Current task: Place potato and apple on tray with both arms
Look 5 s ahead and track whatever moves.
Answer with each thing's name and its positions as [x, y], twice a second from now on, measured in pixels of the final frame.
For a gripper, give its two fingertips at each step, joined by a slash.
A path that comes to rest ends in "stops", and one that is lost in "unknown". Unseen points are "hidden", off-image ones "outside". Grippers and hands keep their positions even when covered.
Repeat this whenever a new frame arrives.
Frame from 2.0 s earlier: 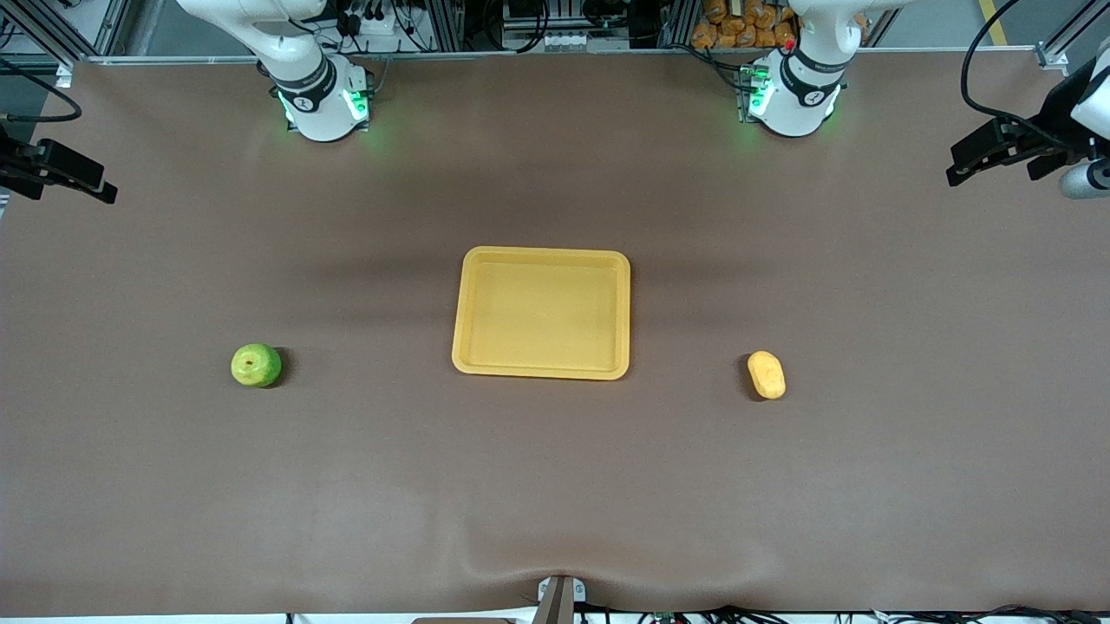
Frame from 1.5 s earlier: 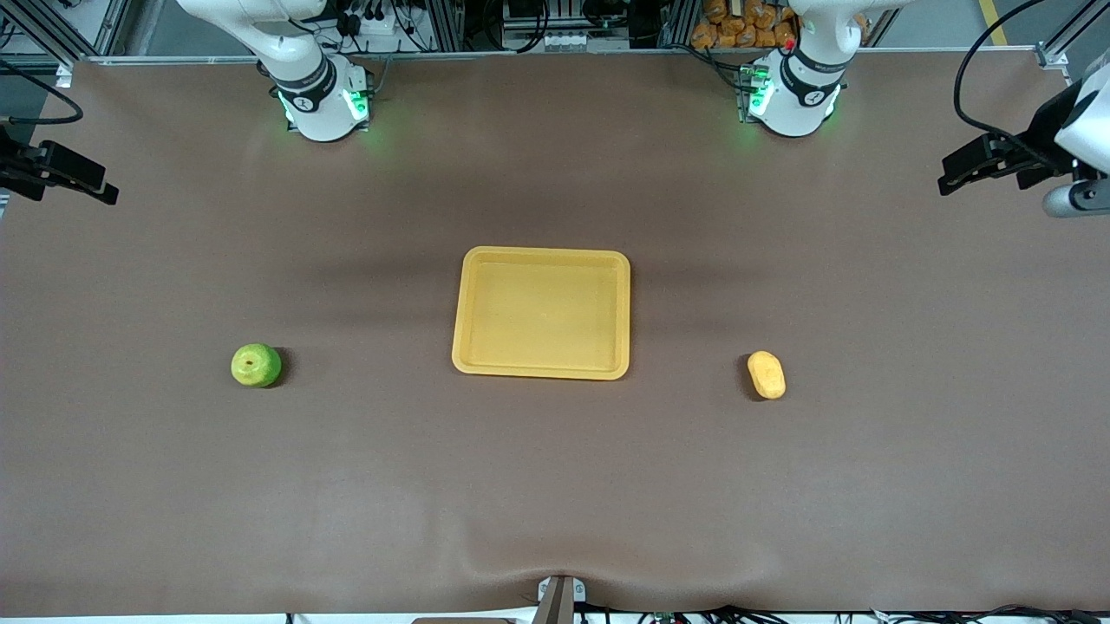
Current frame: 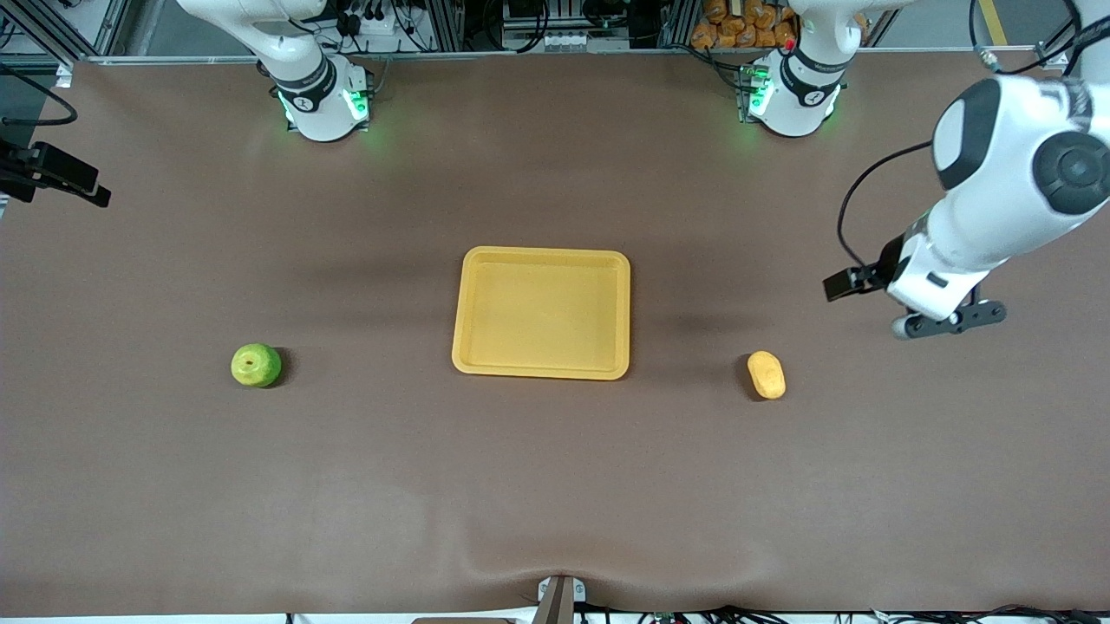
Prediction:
yellow potato: [767, 374] [767, 374] [767, 374] [767, 374] [767, 374] [767, 374] [767, 374] [766, 374] [765, 371] [723, 349] [670, 332]
robot's left gripper: [836, 299]/[892, 288] [803, 336]/[853, 322] [782, 358]/[828, 342] [774, 370]/[819, 353] [766, 377]/[809, 361] [757, 385]/[798, 370] [757, 387]/[791, 375] [761, 387]/[785, 378] [759, 383]/[783, 374] [717, 361]/[744, 354] [664, 341]/[691, 336]
robot's right gripper: [36, 196]/[106, 200] [40, 203]/[109, 208] [49, 216]/[117, 220] [64, 244]/[130, 249] [65, 247]/[131, 252] [88, 288]/[152, 285] [103, 303]/[165, 301] [112, 316]/[173, 313] [102, 321]/[164, 319] [113, 330]/[174, 326] [142, 365]/[197, 364]

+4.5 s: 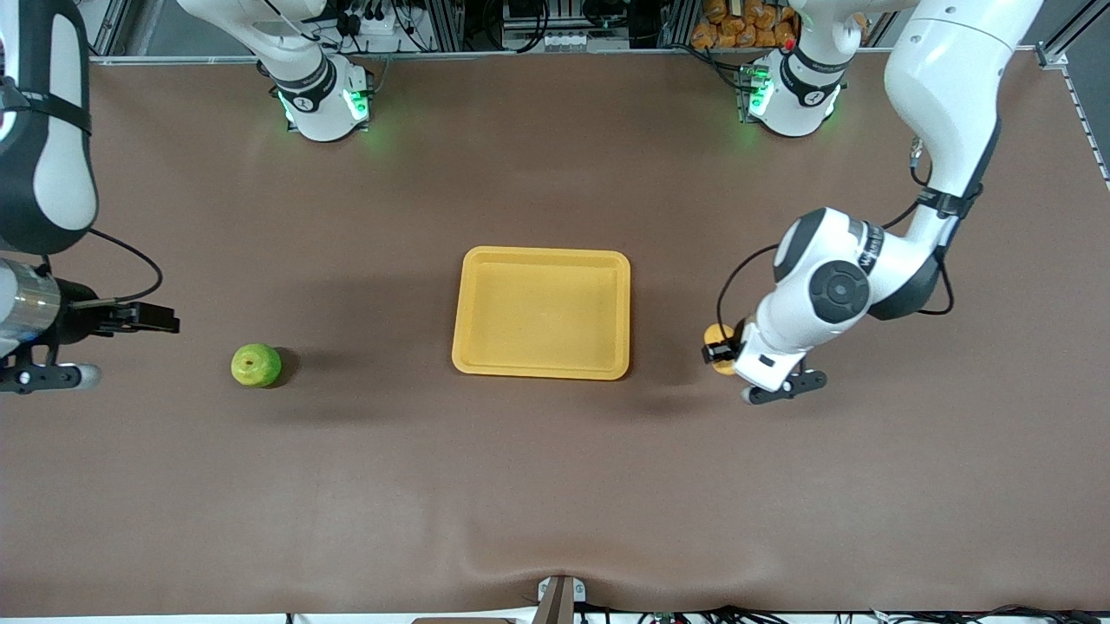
yellow potato: [721, 348] [668, 331] hidden hidden hidden [606, 317] stops
green apple: [257, 366] [257, 366] [257, 366] [257, 366] [257, 366] [255, 369] [284, 364] [359, 339] [443, 315] [476, 305] [483, 308]
robot's left gripper: [715, 360]/[742, 353] [661, 340]/[689, 335] [605, 320]/[632, 316] [590, 316]/[616, 314] [593, 319]/[619, 316] [584, 321]/[627, 315] [581, 327]/[627, 320] [625, 325]/[677, 313] [709, 300]/[771, 291] [797, 265]/[867, 256] [880, 228]/[955, 212]
robot's right gripper: [115, 330]/[176, 327] [145, 366]/[199, 365] [185, 380]/[234, 372] [216, 373]/[262, 363] [229, 367]/[273, 357] [234, 370]/[274, 360] [244, 367]/[285, 354] [334, 340]/[375, 334] [420, 313]/[463, 310] [451, 299]/[493, 301] [464, 291]/[504, 295]

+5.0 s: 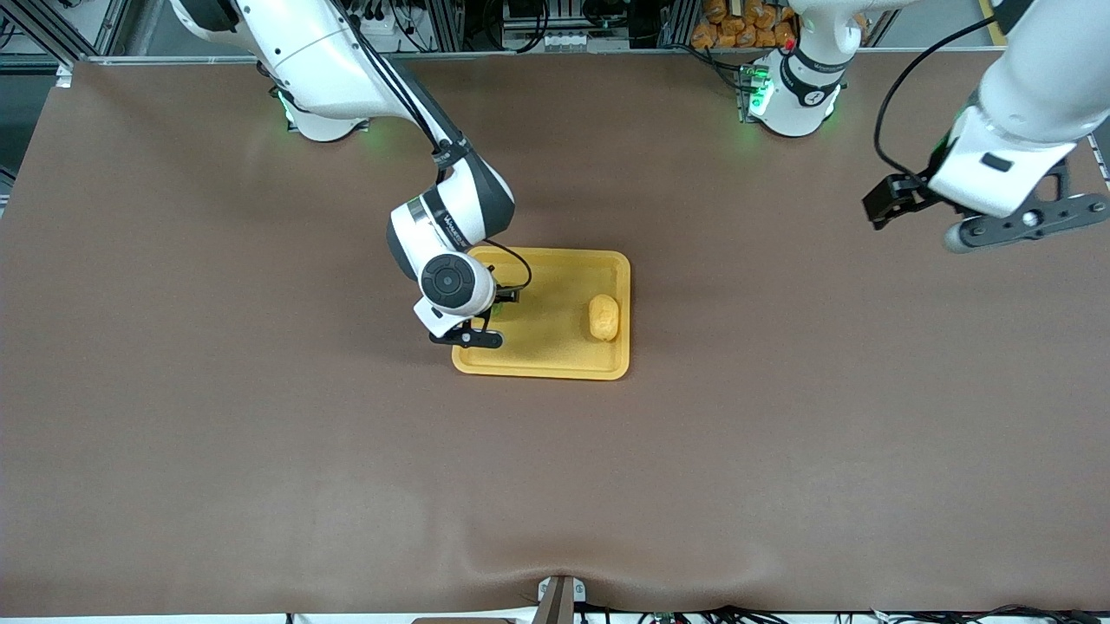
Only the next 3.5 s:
robot's left gripper: [884, 227]/[959, 210] [925, 222]/[998, 200] [929, 220]/[1003, 202] [940, 221]/[1015, 203] [955, 218]/[1033, 205] [969, 200]/[1051, 193] [948, 195]/[1025, 192] [948, 194]/[1026, 190]
robot's right gripper: [463, 292]/[503, 295] [457, 295]/[502, 299] [377, 317]/[426, 319] [213, 319]/[263, 320] [94, 264]/[157, 264] [56, 231]/[122, 233] [54, 219]/[121, 222] [48, 217]/[114, 221]

